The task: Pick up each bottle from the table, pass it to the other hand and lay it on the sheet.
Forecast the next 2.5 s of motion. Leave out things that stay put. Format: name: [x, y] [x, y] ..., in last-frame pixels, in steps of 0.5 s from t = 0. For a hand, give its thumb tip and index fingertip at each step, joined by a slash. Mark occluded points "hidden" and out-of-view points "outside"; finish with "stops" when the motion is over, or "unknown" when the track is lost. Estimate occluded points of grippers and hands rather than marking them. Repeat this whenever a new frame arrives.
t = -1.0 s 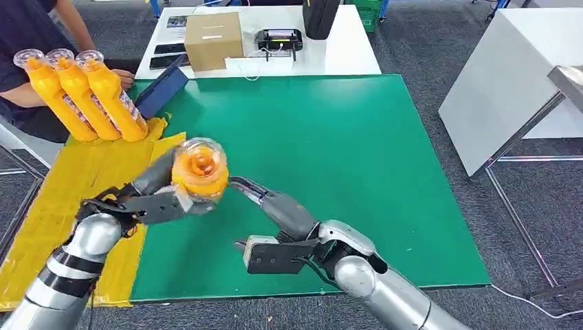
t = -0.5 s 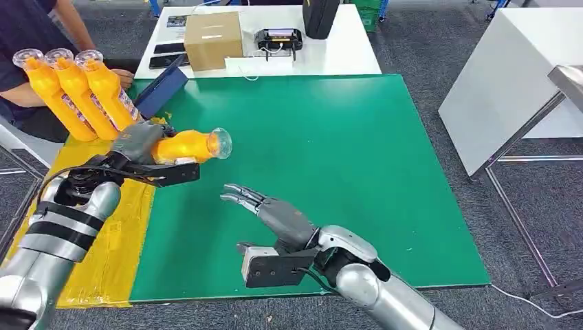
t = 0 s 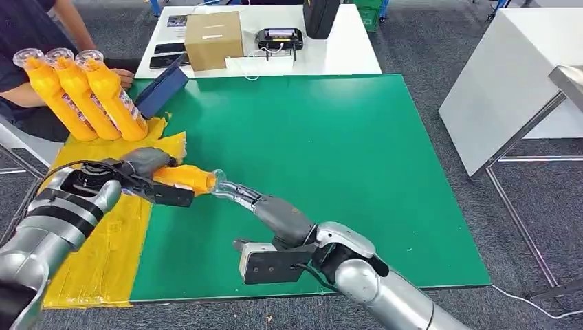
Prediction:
orange juice bottle: [170, 180] [161, 184] [159, 193] [162, 195] [166, 189] [170, 184]
left robot hand: [166, 194]/[177, 162] [158, 196]/[168, 166] [151, 203]/[160, 172] [138, 193]/[153, 160] [122, 171]/[146, 136] [105, 148]/[139, 113]
right robot hand: [234, 243]/[214, 192] [231, 245]/[207, 195] [228, 246]/[206, 199] [236, 251]/[219, 198] [253, 259]/[240, 196] [269, 267]/[260, 193]

